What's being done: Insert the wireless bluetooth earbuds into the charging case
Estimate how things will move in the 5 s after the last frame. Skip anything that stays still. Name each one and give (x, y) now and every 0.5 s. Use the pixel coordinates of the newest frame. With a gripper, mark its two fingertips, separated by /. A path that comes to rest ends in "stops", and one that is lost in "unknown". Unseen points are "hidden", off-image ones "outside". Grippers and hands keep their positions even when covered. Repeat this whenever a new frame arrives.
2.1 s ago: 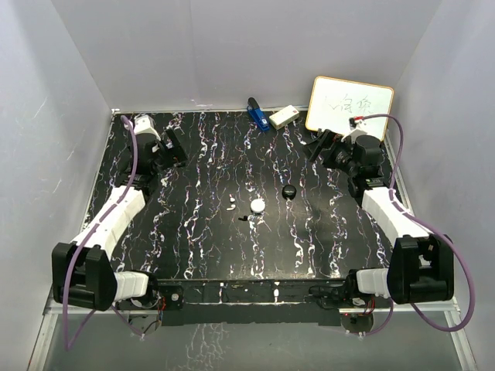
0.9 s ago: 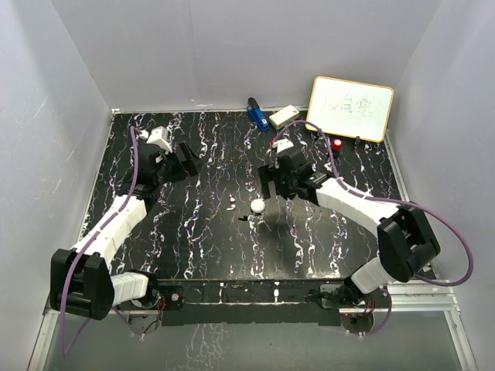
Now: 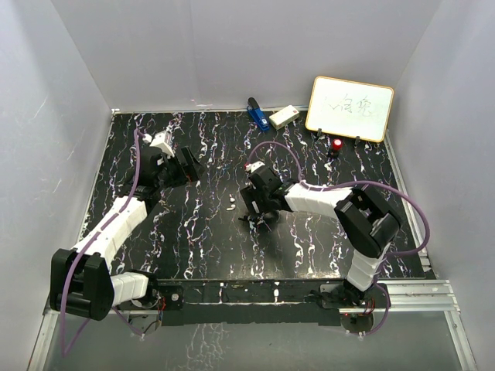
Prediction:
white charging case: (258, 206) hidden hidden hidden (238, 182) (235, 179) stops
robot's left gripper: (184, 175)/(205, 168) (183, 177)/(205, 171) (203, 184)/(220, 180) (210, 181)/(224, 177) (221, 182)/(231, 178) (216, 176)/(227, 170) (219, 174)/(229, 167) (225, 178)/(234, 172) (229, 176)/(235, 172) stops
robot's right gripper: (252, 213)/(271, 204) (253, 210)/(264, 205) (252, 206)/(262, 199) (241, 184)/(249, 174) (236, 189)/(242, 178) (233, 186)/(240, 178) (231, 185)/(239, 177) stops

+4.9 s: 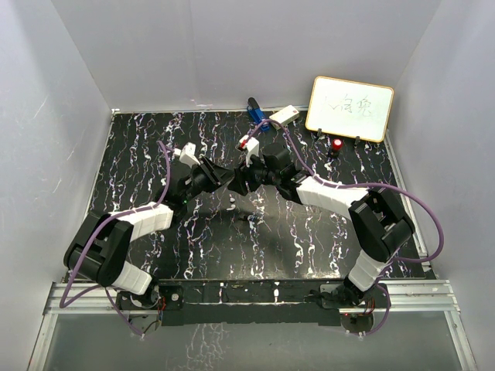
white charging case: (232, 179) hidden hidden hidden hidden hidden (229, 175) (229, 173) (228, 176) (226, 178) (221, 179)
robot's left gripper: (231, 175)/(235, 172) (231, 175)/(234, 172) (229, 174)/(232, 171) (229, 173)/(232, 171) (229, 174)/(231, 172) (226, 172)/(228, 170) (226, 169)/(228, 167) (226, 167)/(228, 165) (226, 167)/(228, 165) (222, 171)/(224, 169) (222, 169)/(223, 167)
robot's right gripper: (228, 186)/(236, 179) (227, 184)/(235, 177) (226, 184)/(234, 177) (226, 184)/(234, 177) (226, 184)/(235, 176) (247, 179)/(265, 167) (241, 181)/(264, 174) (236, 174)/(258, 168) (233, 179)/(254, 174) stops

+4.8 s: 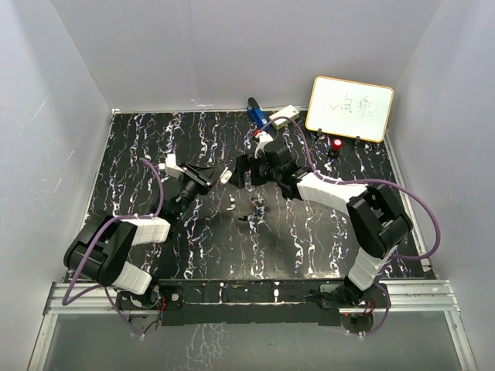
white charging case: (225, 176) (212, 185) (205, 183) stops
robot's left gripper: (223, 169)/(224, 167) (209, 177)/(210, 175) (200, 177)/(200, 174) stops
robot's right gripper: (229, 180)/(250, 175) (239, 190)/(261, 184) (239, 193)/(259, 186) (234, 197)/(245, 192) (233, 199)/(243, 195) (230, 206)/(241, 202) (231, 207)/(240, 204) (227, 207)/(236, 205) (232, 206)/(239, 204) (238, 205)/(245, 203) (240, 204)/(246, 202)

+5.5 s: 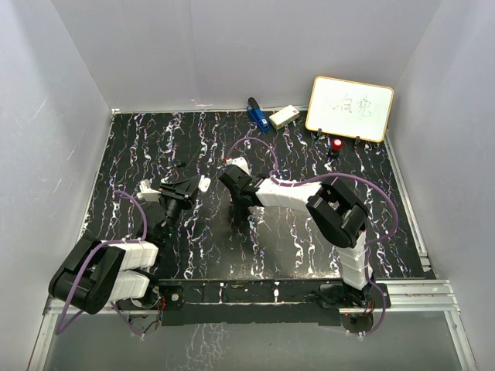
white earbud: hidden hidden hidden hidden hidden (256, 191) (255, 191) (255, 198) stops
robot's right gripper: (240, 204)/(245, 203) (240, 204)/(244, 203) (242, 204)/(246, 203) (243, 192)/(247, 190) (240, 171)/(244, 169) (257, 194)/(259, 191) (256, 188)/(258, 185) (255, 198)/(256, 194) stops

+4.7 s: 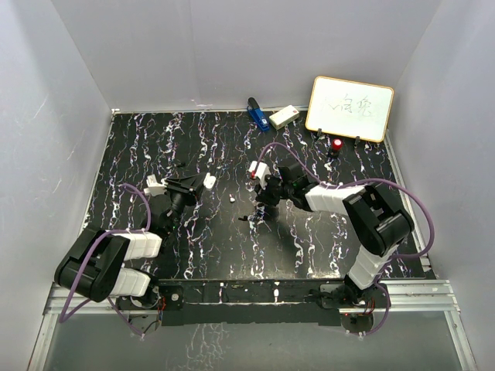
robot's right gripper: (256, 198)/(257, 195) (256, 200)/(258, 195) (253, 200)/(260, 188) (238, 166)/(259, 155) (241, 179)/(263, 174) (235, 177)/(258, 174) (246, 193)/(268, 188) (255, 198)/(271, 193) (257, 199)/(270, 196) (256, 202)/(267, 200) (257, 204)/(267, 201)

